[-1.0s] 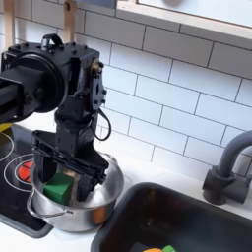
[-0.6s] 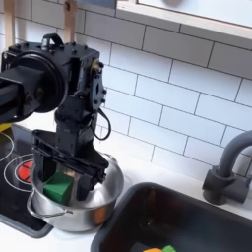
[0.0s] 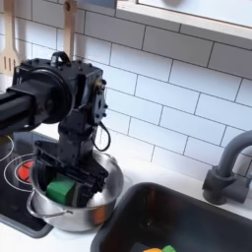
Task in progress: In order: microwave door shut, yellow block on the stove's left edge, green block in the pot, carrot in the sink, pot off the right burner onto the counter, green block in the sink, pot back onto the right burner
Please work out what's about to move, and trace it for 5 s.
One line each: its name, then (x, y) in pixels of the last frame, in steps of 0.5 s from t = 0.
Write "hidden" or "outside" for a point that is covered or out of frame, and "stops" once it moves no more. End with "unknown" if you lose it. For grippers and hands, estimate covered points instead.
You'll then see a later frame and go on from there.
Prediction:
green block: (61, 192) (61, 192) (66, 192) (84, 177) (115, 163) (152, 174) (173, 206) (187, 246) stops
gripper: (66, 189) (67, 192) (72, 189) (90, 172) (122, 158) (161, 165) (180, 189) (172, 186) (138, 165) (100, 163) (78, 161)

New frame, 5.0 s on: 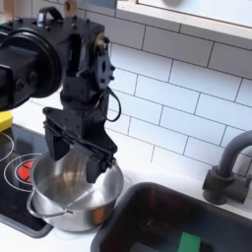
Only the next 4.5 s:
steel pot: (76, 188) (76, 188) (76, 188) (66, 186) (55, 185) (44, 182) (33, 179) (22, 176) (17, 170) (10, 163)
gripper: (78, 161) (74, 172) (74, 178) (58, 181) (41, 176) (32, 170) (20, 166) (11, 164) (3, 162) outside

